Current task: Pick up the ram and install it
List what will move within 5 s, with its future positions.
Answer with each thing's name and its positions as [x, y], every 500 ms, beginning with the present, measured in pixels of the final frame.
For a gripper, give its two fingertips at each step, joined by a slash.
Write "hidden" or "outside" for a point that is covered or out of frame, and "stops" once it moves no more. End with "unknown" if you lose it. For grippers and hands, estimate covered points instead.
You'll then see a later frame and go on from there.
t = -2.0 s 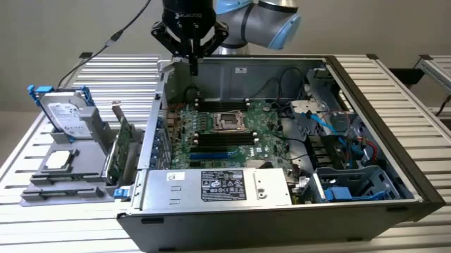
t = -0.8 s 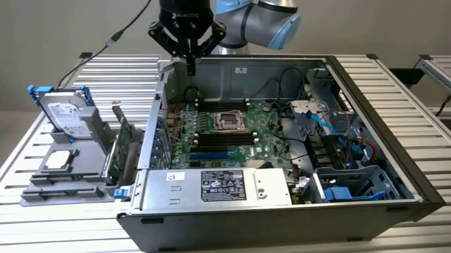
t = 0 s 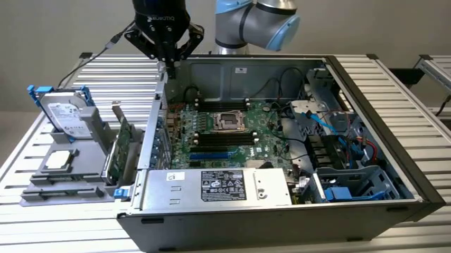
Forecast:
gripper: [171, 76]/[171, 76] [160, 80]/[160, 80] [151, 83]/[151, 83] [146, 87]/[146, 87] [138, 90]/[138, 90] [131, 93]/[130, 93] [123, 96]/[122, 96] [114, 99]/[114, 99] [105, 103]/[104, 103] [95, 106]/[94, 106] [86, 110]/[85, 110]

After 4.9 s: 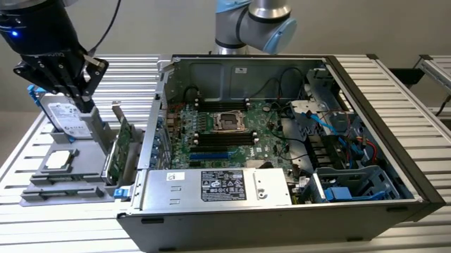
gripper: [87, 109]/[87, 109] [78, 113]/[78, 113] [70, 118]/[69, 118] [62, 123]/[61, 123] [55, 129]/[55, 129] [50, 136]/[49, 136] [46, 142]/[45, 142] stops

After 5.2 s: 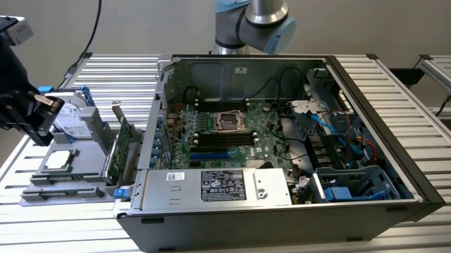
gripper: [45, 142]/[45, 142] [45, 143]/[45, 143] [46, 145]/[45, 145] [46, 146]/[46, 146] [46, 147]/[46, 147] [46, 148]/[46, 148] [46, 149]/[46, 149] [46, 150]/[46, 150] stops

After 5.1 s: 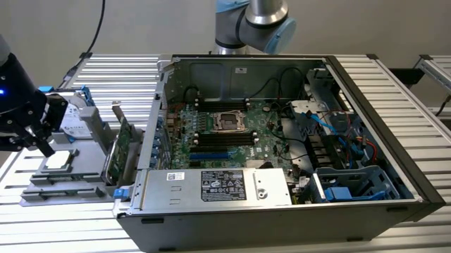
gripper: [47, 153]/[47, 153] [47, 154]/[47, 155] [48, 155]/[47, 156] [48, 156]/[47, 157] [48, 157]/[48, 157] [48, 158]/[48, 158] [48, 158]/[48, 158] [48, 159]/[48, 159] [48, 159]/[48, 160] [49, 159]/[48, 160] [50, 157]/[46, 163]

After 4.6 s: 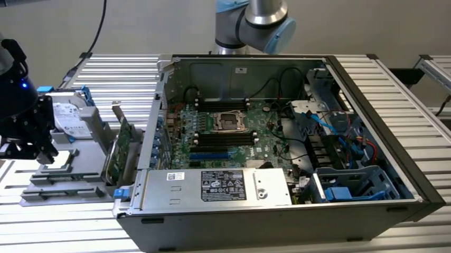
gripper: [49, 158]/[47, 162] [50, 157]/[46, 163] [51, 156]/[46, 165] [49, 159]/[44, 169] [49, 163]/[44, 173] [51, 166]/[45, 176] [53, 169]/[48, 179] [55, 172]/[50, 182] [57, 175]/[53, 185] [59, 178]/[55, 187] [61, 180]/[57, 190]

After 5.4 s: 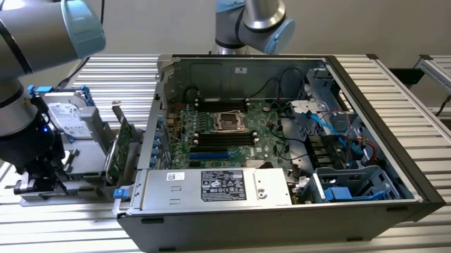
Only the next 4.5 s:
gripper: [62, 182]/[59, 192] [64, 185]/[61, 195] [63, 187]/[60, 197] [65, 190]/[62, 199] [65, 190]/[62, 200] [66, 190]/[62, 200] [66, 190]/[62, 200] [66, 190]/[62, 200] [65, 193]/[63, 197] [64, 194]/[63, 196]

